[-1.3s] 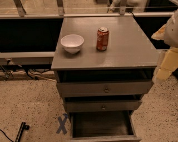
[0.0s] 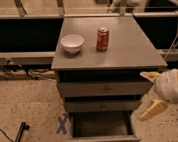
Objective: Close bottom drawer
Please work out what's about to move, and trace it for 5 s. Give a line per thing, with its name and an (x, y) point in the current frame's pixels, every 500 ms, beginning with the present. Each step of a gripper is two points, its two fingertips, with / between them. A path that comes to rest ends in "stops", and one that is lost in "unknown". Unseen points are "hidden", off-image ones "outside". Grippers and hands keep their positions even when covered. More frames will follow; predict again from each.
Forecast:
robot gripper with yellow fingers: (140, 74)/(138, 119) (144, 94)/(137, 135) (144, 104)/(133, 141) (143, 107)/(130, 140) (141, 112)/(129, 141) (139, 116)/(129, 141) (138, 116)/(130, 141) (139, 122)/(131, 141) (138, 123)/(131, 141) (132, 130)/(128, 141) (127, 137)/(125, 141)

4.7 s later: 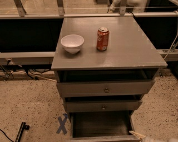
gray bottom drawer: (103, 128) (103, 128) (103, 128) (103, 128) (103, 128) (103, 128) (103, 126) (102, 124) (102, 121) (101, 118) (101, 117)
robot gripper with yellow fingers: (129, 132)/(127, 141) (126, 139)/(125, 141) (124, 141)/(124, 141) (123, 141)/(123, 141) (123, 141)/(123, 141) (123, 141)/(123, 141) (119, 139)/(119, 140) (114, 134)/(114, 136) (109, 129)/(109, 130) (107, 125)/(107, 126) (106, 122)/(106, 123)

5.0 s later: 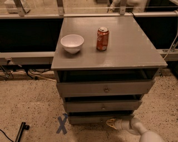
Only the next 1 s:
robot gripper with yellow fingers: (106, 122)/(106, 123) (107, 123)/(107, 124) (109, 127)/(109, 128)

